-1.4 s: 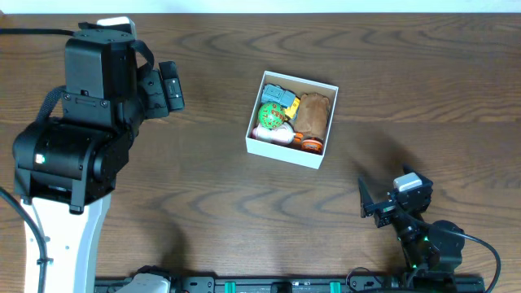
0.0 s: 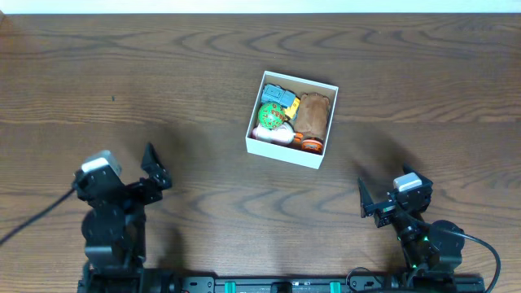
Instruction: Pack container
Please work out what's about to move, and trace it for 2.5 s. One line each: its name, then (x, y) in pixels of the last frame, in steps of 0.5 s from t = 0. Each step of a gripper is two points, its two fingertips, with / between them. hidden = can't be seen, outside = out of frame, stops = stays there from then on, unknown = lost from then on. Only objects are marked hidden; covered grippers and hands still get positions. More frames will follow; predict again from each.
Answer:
robot's left gripper: (105, 160)/(150, 145) (122, 174)/(163, 162) (128, 177)/(168, 166) (130, 178)/(169, 166) stops

